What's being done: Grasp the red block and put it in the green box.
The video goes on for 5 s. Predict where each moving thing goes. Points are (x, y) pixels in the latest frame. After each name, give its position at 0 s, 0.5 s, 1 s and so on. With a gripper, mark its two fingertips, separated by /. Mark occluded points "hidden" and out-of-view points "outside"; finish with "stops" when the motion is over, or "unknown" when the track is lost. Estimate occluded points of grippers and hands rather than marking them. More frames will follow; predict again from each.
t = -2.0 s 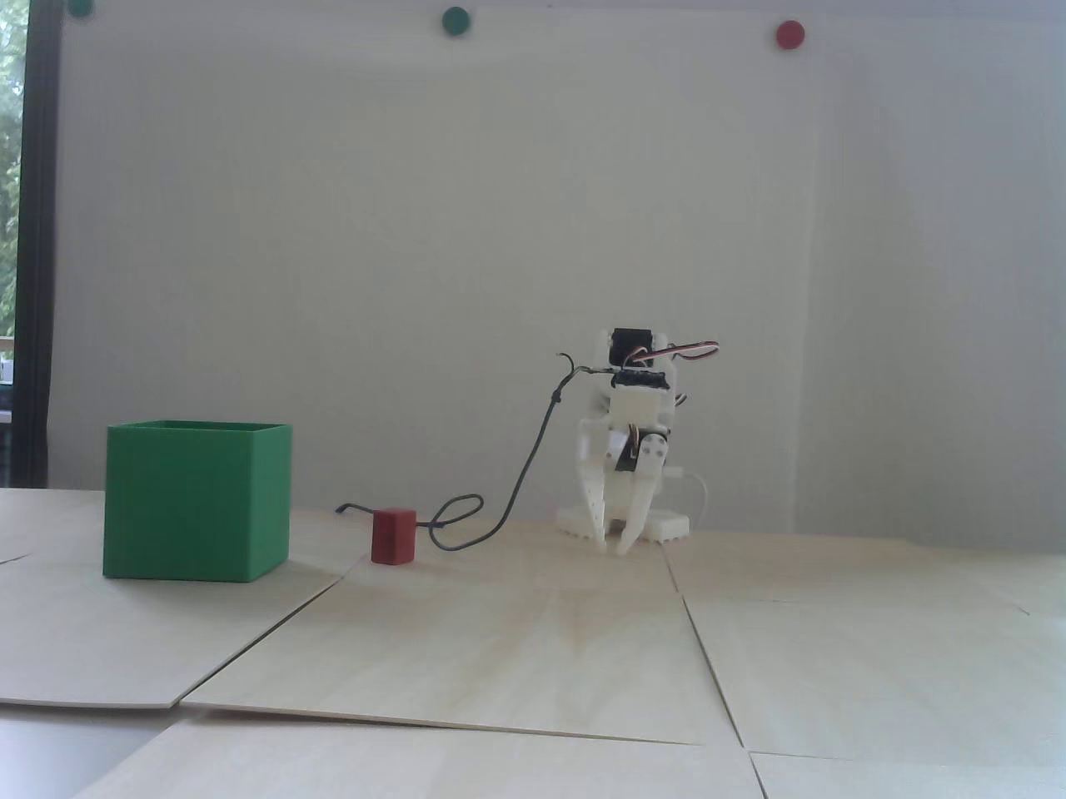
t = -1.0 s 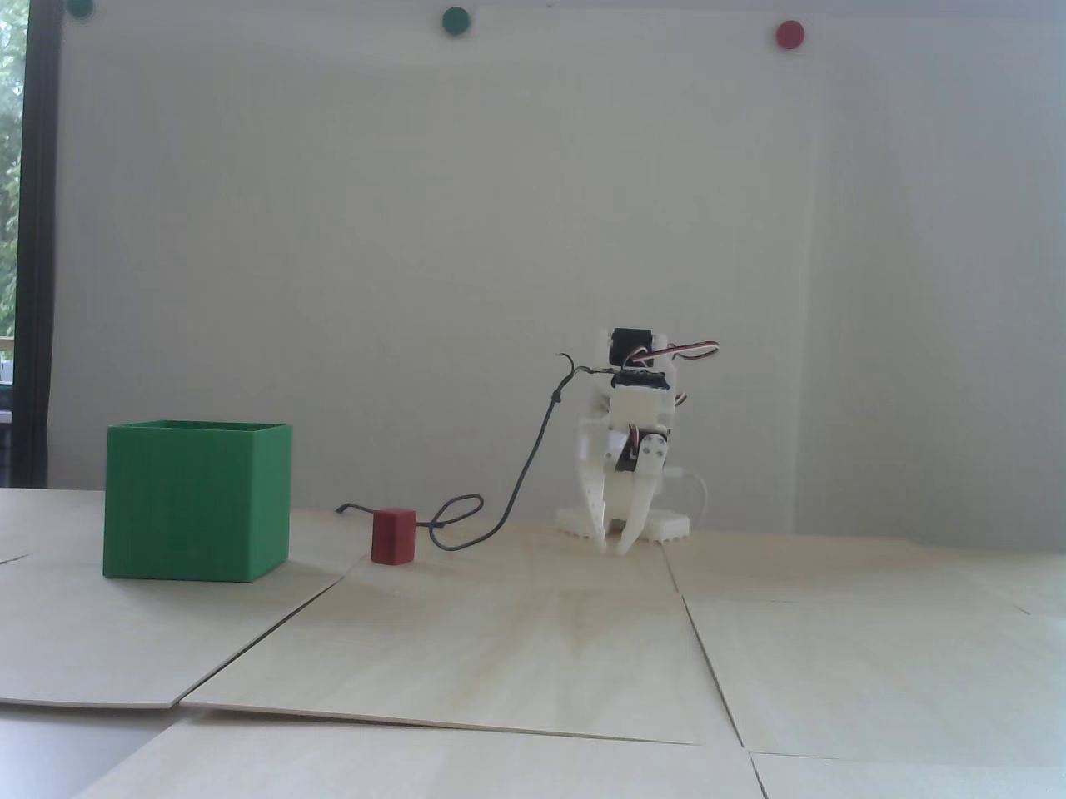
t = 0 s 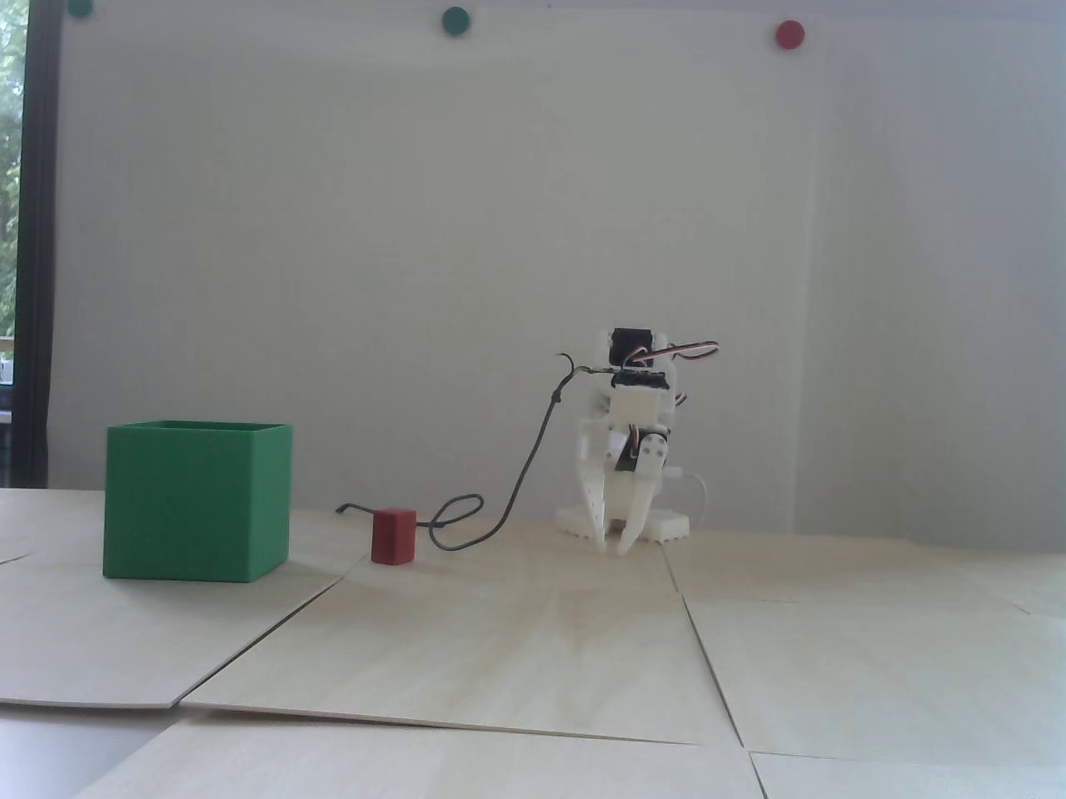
gripper: (609, 543)/(609, 543) (609, 543)/(609, 543) (583, 532)/(583, 532) (552, 467)/(552, 467) (496, 416)/(496, 416) (422, 392)/(422, 392) (410, 359)/(410, 359) (419, 346)/(419, 346) (496, 439)/(496, 439) (535, 448)/(535, 448) (534, 448)/(534, 448)

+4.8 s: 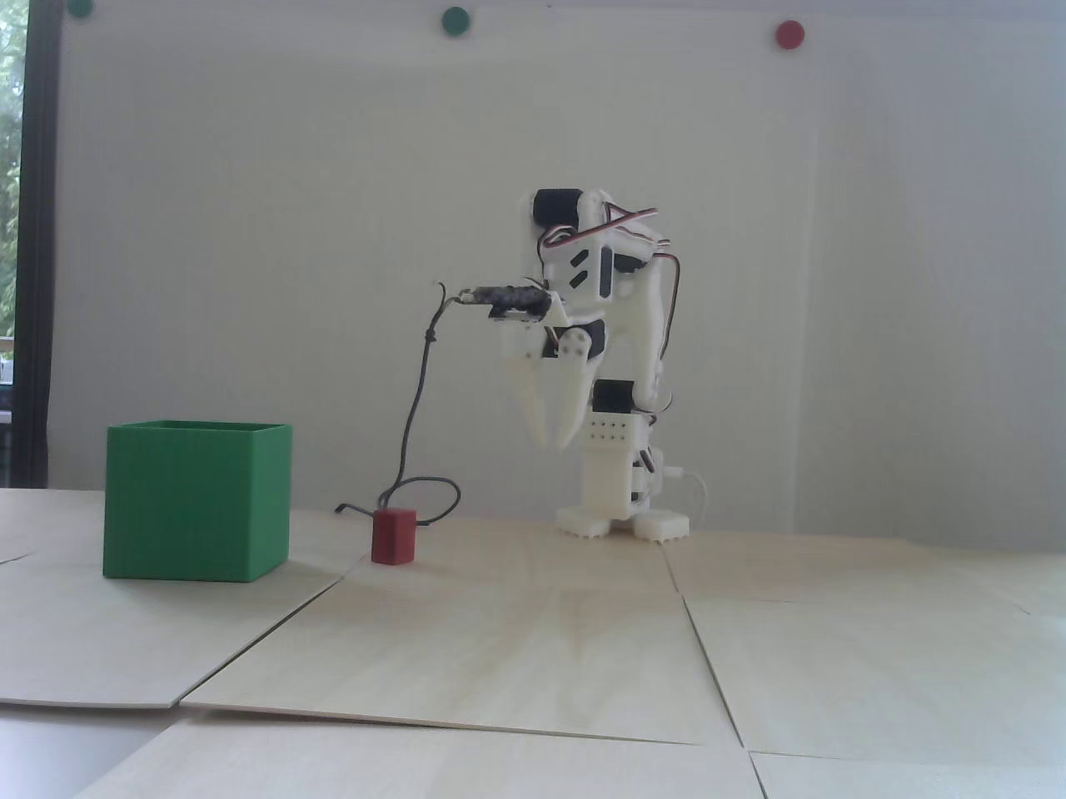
gripper: (544, 452)/(544, 452) (505, 440)/(505, 440) (501, 451)/(501, 451) (491, 513)/(491, 513) (507, 504)/(507, 504) (522, 491)/(522, 491) (475, 537)/(475, 537) (422, 514)/(422, 514) (405, 512)/(443, 525) (394, 497)/(437, 508) (437, 497)/(480, 513)

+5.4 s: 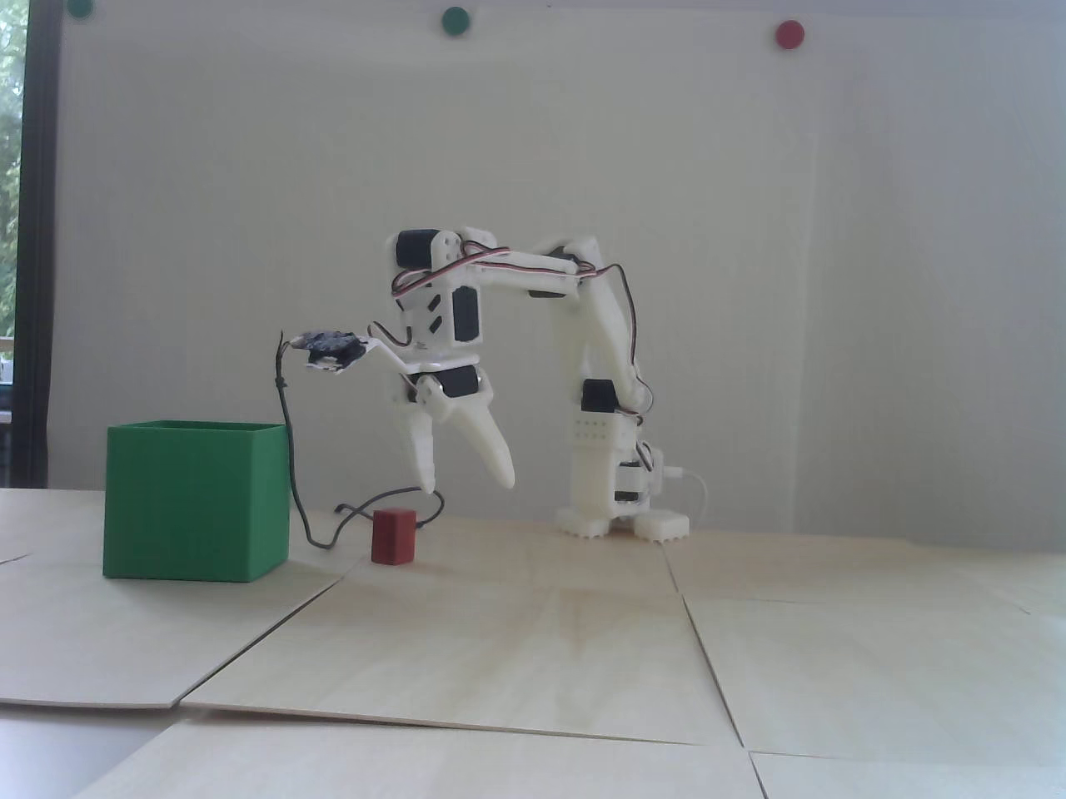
gripper: (438, 494)/(481, 510) (447, 504)/(485, 522) (445, 504)/(480, 522) (460, 510)/(481, 523) (451, 507)/(470, 520) (431, 502)/(443, 515) (413, 501)/(422, 513) (383, 510)/(392, 519) (384, 515)/(387, 517) (383, 516)/(386, 519) (384, 520)/(411, 534)

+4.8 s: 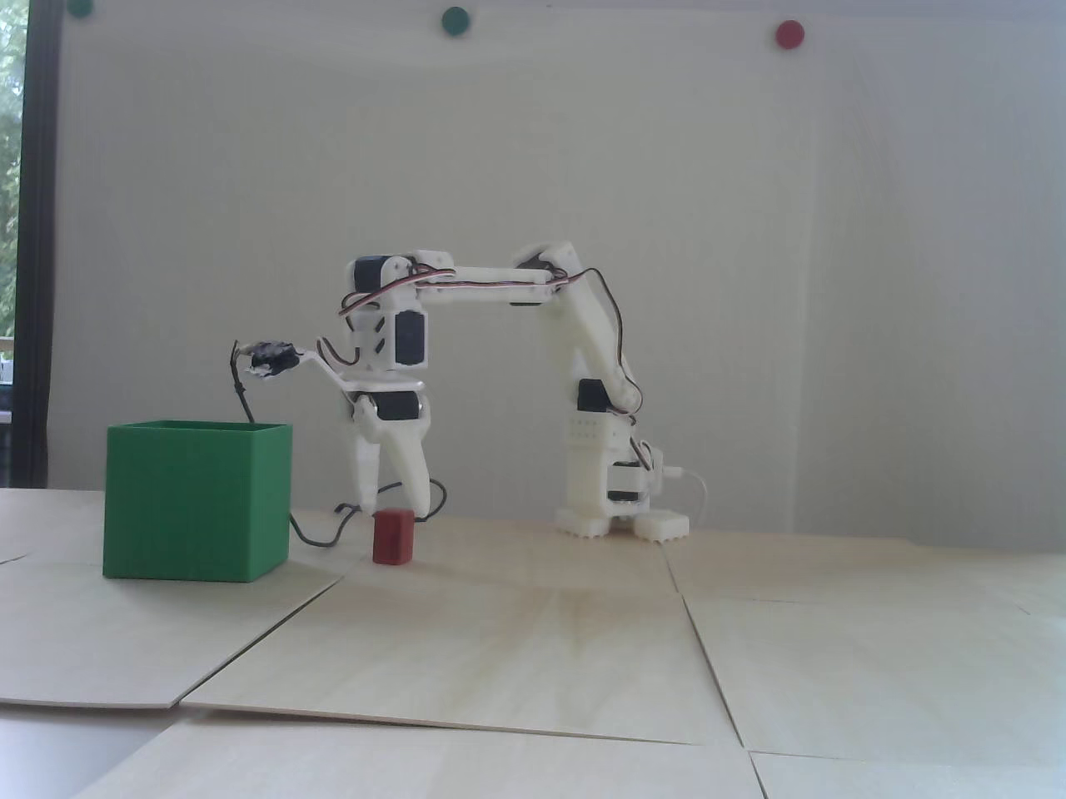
gripper: (382, 515)/(410, 529) (385, 553)/(409, 566) (395, 554)/(423, 567) (410, 559)/(444, 570) (409, 558)/(420, 562) (395, 530)/(411, 533) (425, 510)/(445, 511) (438, 508)/(497, 505) (438, 508)/(499, 505) (439, 485)/(497, 482) (446, 494)/(503, 489)

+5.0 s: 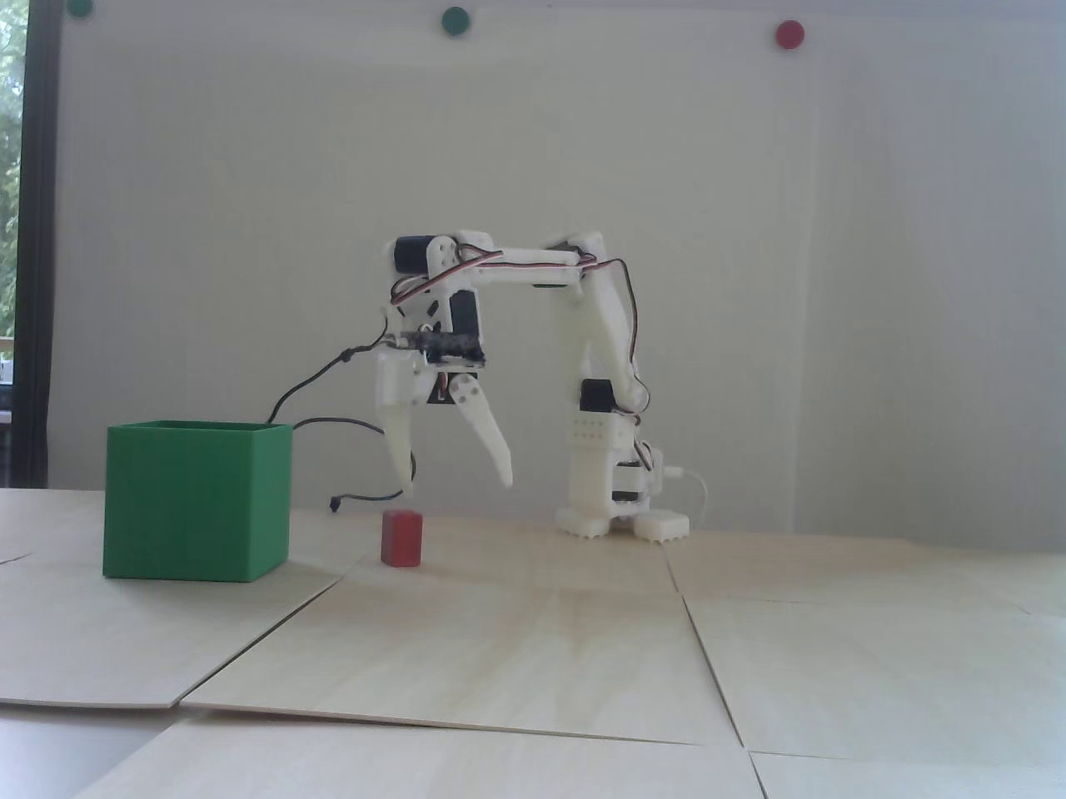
red block: (401, 538) (403, 539) (403, 539) (403, 539) (403, 539) (403, 539) (402, 539) (388, 517) (353, 457) (235, 345) (202, 304)
gripper: (446, 494)/(503, 489) (448, 532)/(504, 531) (448, 534)/(483, 548) (443, 539)/(449, 551) (465, 535)/(469, 547) (456, 530)/(460, 538) (415, 523)/(434, 545) (414, 525)/(416, 528) (357, 474)/(359, 475) (209, 324)/(208, 320) (155, 244)/(154, 238)

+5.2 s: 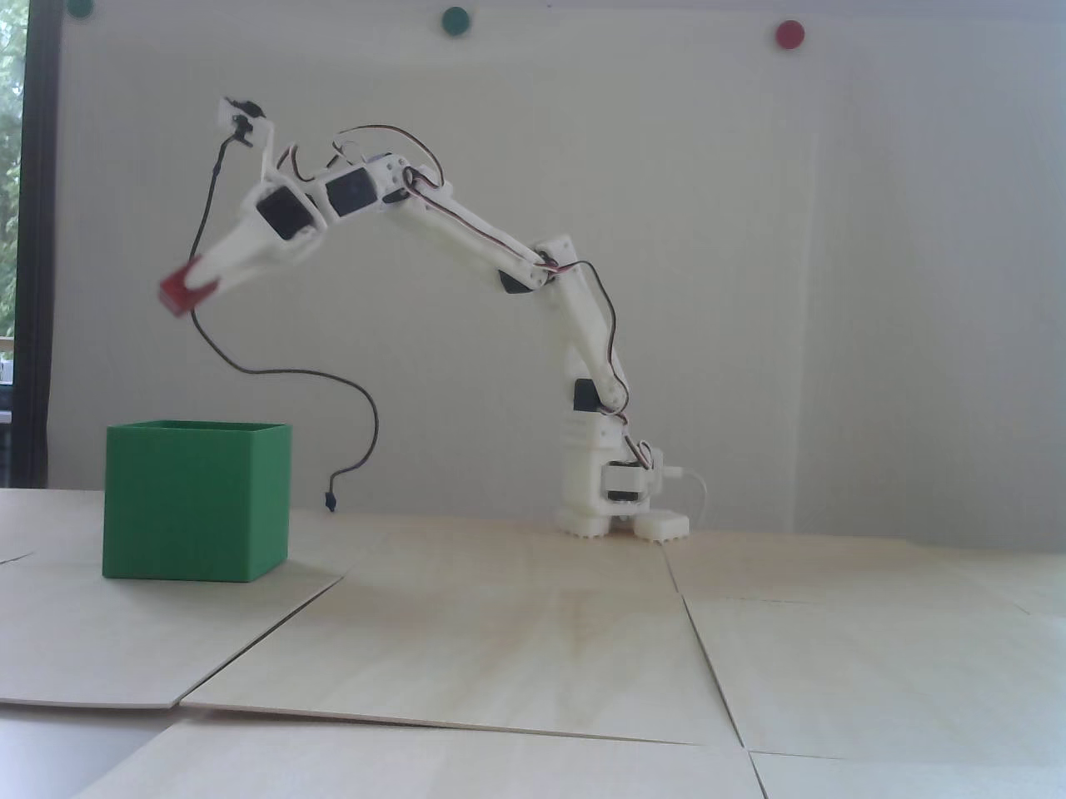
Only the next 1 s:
gripper: (175, 268)/(176, 262) (256, 326)/(264, 317) (294, 336)/(294, 336)

